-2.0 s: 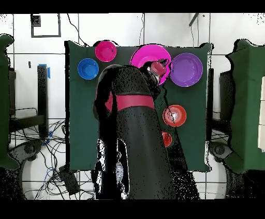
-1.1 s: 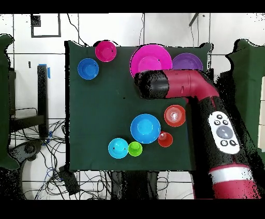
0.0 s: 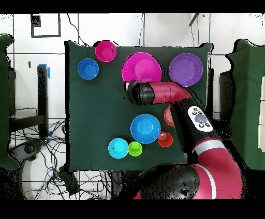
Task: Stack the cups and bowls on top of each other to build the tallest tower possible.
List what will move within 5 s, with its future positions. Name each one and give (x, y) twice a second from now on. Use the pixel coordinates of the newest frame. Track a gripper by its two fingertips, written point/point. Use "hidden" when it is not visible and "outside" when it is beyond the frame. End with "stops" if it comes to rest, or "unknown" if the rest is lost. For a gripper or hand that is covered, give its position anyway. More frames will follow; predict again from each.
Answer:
large magenta bowl: (142, 72) (143, 71) (135, 78) (126, 74) (130, 61) (133, 57) (133, 57) (131, 66) (133, 57) (136, 50) (136, 50)
lime green bowl: hidden hidden (138, 77) (133, 68) (136, 55) (140, 51) (140, 51) (138, 50) hidden (117, 28) (114, 13)
gripper: (133, 84)/(133, 84) (132, 83)/(132, 83) (133, 85)/(133, 85) (123, 80)/(123, 80) (128, 66)/(128, 66) (130, 63)/(130, 63) (130, 64)/(130, 64) (135, 79)/(135, 79) (139, 91)/(139, 91) (137, 91)/(137, 91) (134, 90)/(134, 90)

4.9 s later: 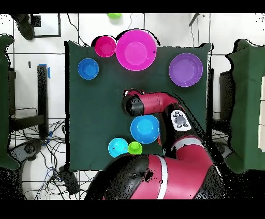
lime green bowl: (115, 13) (110, 13) stops
gripper: (134, 91)/(134, 91) (135, 94)/(135, 94) (135, 94)/(135, 94) (142, 95)/(142, 95) (143, 101)/(143, 101) (141, 106)/(144, 106) (138, 106)/(146, 107) (139, 100)/(147, 101) (141, 86)/(149, 88) (142, 74)/(150, 76) (139, 76)/(146, 78)

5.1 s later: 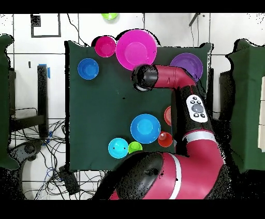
gripper: (138, 77)/(146, 79) (133, 85)/(141, 87) (132, 92)/(140, 93) (134, 92)/(143, 94) (134, 94)/(143, 96) (131, 100)/(140, 102) (131, 95)/(140, 97) (133, 91)/(141, 93) (135, 87)/(144, 89) (137, 77)/(146, 80) (138, 67)/(147, 70)

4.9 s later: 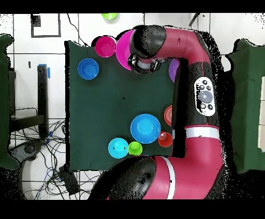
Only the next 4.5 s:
large magenta bowl: (136, 50) (136, 50) (136, 50) (136, 50) (136, 50) (136, 50) (136, 50) (135, 51) (130, 54) (125, 53)
gripper: (138, 69)/(146, 71) (138, 65)/(147, 67) (143, 50)/(152, 52) (142, 52)/(150, 53) (138, 58)/(146, 58) (137, 60)/(145, 60) (136, 60)/(143, 60) (126, 63)/(134, 61) (124, 64)/(131, 62) (122, 60)/(129, 59)

